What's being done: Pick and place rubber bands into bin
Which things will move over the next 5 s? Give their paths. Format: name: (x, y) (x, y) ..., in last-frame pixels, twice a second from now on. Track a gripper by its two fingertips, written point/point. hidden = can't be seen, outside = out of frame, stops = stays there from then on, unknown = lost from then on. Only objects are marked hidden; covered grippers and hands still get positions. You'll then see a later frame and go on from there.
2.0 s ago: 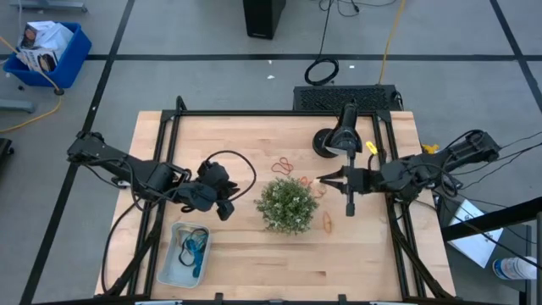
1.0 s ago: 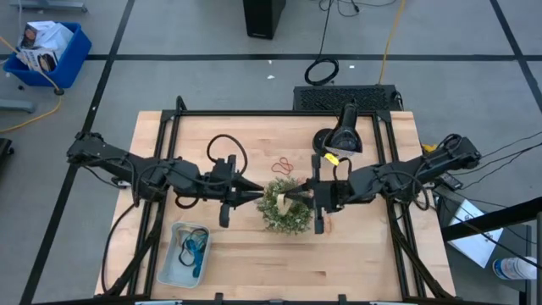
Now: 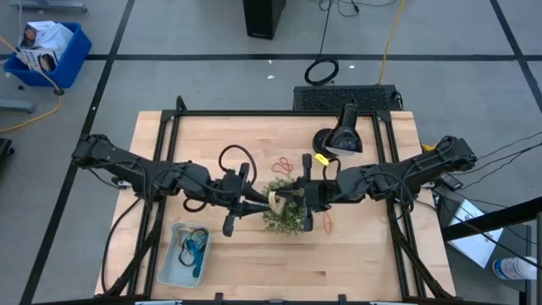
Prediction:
wide beige rubber band: (276, 202) (276, 207) (276, 201) (273, 199) (268, 200) (265, 196) (248, 195) (231, 197) hidden hidden hidden
robot's left gripper: (272, 202)/(271, 209) (274, 196)/(273, 202) (276, 198)/(275, 204) (276, 199)/(276, 199) (275, 197)/(275, 197) (271, 197)/(271, 197) (253, 192)/(253, 192) (219, 203)/(219, 203) (196, 232)/(196, 232) (176, 257)/(177, 258) (186, 254)/(188, 256)
robot's right gripper: (274, 189)/(274, 189) (274, 189)/(274, 189) (273, 187)/(273, 187) (273, 188)/(273, 187) (278, 189)/(279, 178) (307, 196)/(308, 184) (326, 217)/(327, 207) (338, 216)/(340, 207) (332, 216)/(334, 207) (330, 217)/(331, 208) (326, 218)/(327, 210)

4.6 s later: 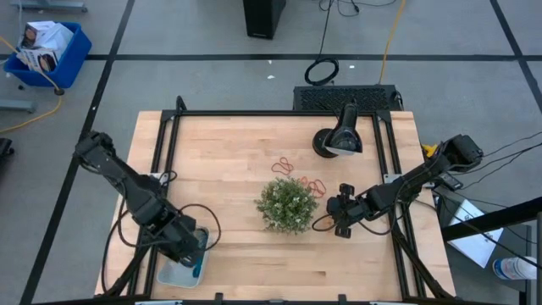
robot's left gripper: (176, 261)/(177, 262) (187, 254)/(190, 255) (195, 248)/(197, 251) (190, 243)/(197, 249) (204, 225)/(210, 231) (221, 193)/(227, 201) (223, 186)/(229, 193) (223, 186)/(229, 193) (223, 187)/(229, 194) (222, 189)/(228, 196) (226, 194)/(232, 201)
robot's right gripper: (329, 217)/(330, 208) (326, 218)/(327, 210) (326, 218)/(327, 210) (326, 218)/(327, 210) (326, 218)/(327, 210) (326, 218)/(326, 210) (326, 218)/(327, 210) (326, 219)/(327, 211) (327, 218)/(327, 216) (331, 221)/(331, 221) (329, 235)/(329, 235)

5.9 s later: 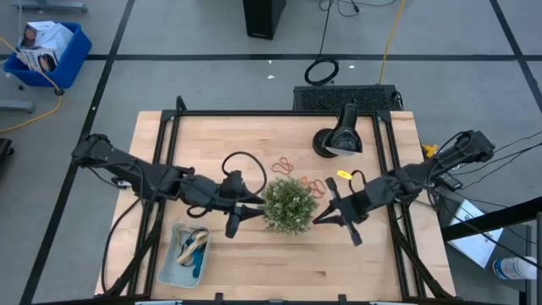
orange rubber band: (315, 224) (288, 212) (278, 207) (273, 201) (273, 199) (271, 199) (266, 199) (250, 197) (225, 208) hidden hidden
robot's left gripper: (266, 202)/(266, 213) (269, 199)/(269, 210) (271, 195)/(270, 205) (272, 193)/(271, 204) (275, 198)/(273, 209) (274, 201)/(274, 203) (272, 200)/(272, 200) (254, 198)/(254, 198) (222, 216)/(222, 217) (201, 239)/(201, 239) (193, 248)/(194, 249)
robot's right gripper: (313, 221)/(313, 221) (285, 207)/(285, 207) (277, 196)/(277, 196) (271, 190)/(271, 190) (268, 187)/(268, 187) (268, 186)/(268, 186) (274, 199)/(273, 193) (307, 207)/(305, 195) (330, 214)/(329, 203) stops

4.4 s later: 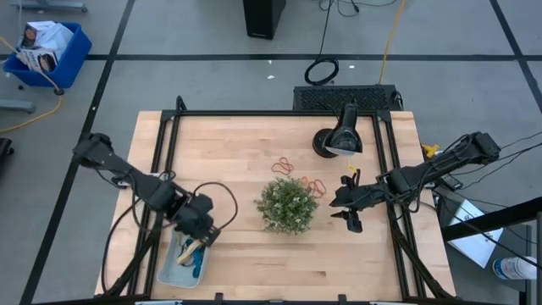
robot's left gripper: (204, 235)/(204, 235) (193, 248)/(193, 248) (192, 249)/(194, 251) (189, 248)/(195, 254) (190, 242)/(196, 248) (211, 207)/(215, 213) (222, 204)/(225, 212) stops
robot's right gripper: (330, 215)/(330, 206) (328, 216)/(327, 206) (327, 216)/(326, 207) (327, 216)/(326, 207) (327, 215)/(326, 206) (327, 200)/(328, 191) (322, 188)/(324, 180) (317, 185)/(319, 177) (317, 182)/(319, 174) (316, 183)/(318, 175) (317, 182)/(318, 180)

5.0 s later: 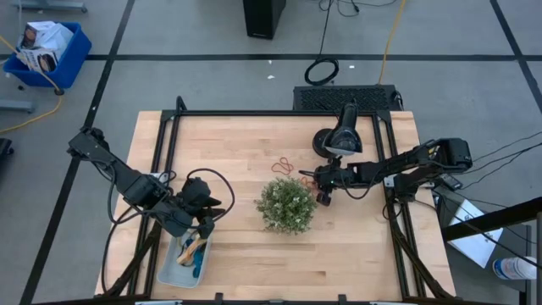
thin red rubber band: (315, 187) (315, 187) (316, 186) (320, 189) (314, 194) (300, 201) (285, 209) (276, 217) stops
robot's left gripper: (223, 203)/(226, 211) (223, 203)/(226, 211) (223, 203)/(226, 211) (223, 203)/(226, 211) (224, 202)/(227, 209) (245, 204)/(245, 214) (263, 209)/(262, 220) (277, 220)/(275, 231) (279, 215)/(277, 226) (280, 214)/(279, 219) (278, 216)/(278, 217)
robot's right gripper: (317, 182)/(318, 180) (319, 179)/(319, 179) (321, 178)/(321, 178) (325, 182)/(325, 182) (321, 185)/(321, 185) (297, 196)/(297, 196) (284, 201)/(284, 201) (279, 203)/(279, 203) stops

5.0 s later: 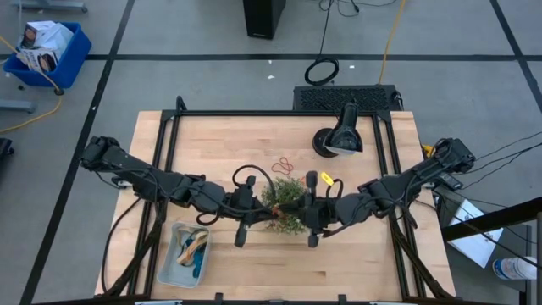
thin red rubber band: (275, 217) (273, 219) (255, 214) (221, 229) (196, 250) (190, 251) stops
robot's left gripper: (278, 216)/(278, 217) (274, 215)/(274, 215) (253, 209)/(253, 209) (222, 233)/(222, 233) (189, 250)/(189, 250) (195, 243)/(195, 243) (198, 245)/(198, 245) (195, 245)/(197, 246) (196, 244)/(197, 246) (193, 241)/(199, 249) (202, 222)/(209, 233)
robot's right gripper: (281, 206)/(281, 205) (299, 210)/(299, 199) (325, 219)/(324, 208) (326, 213)/(326, 204) (328, 209)/(328, 200) stops

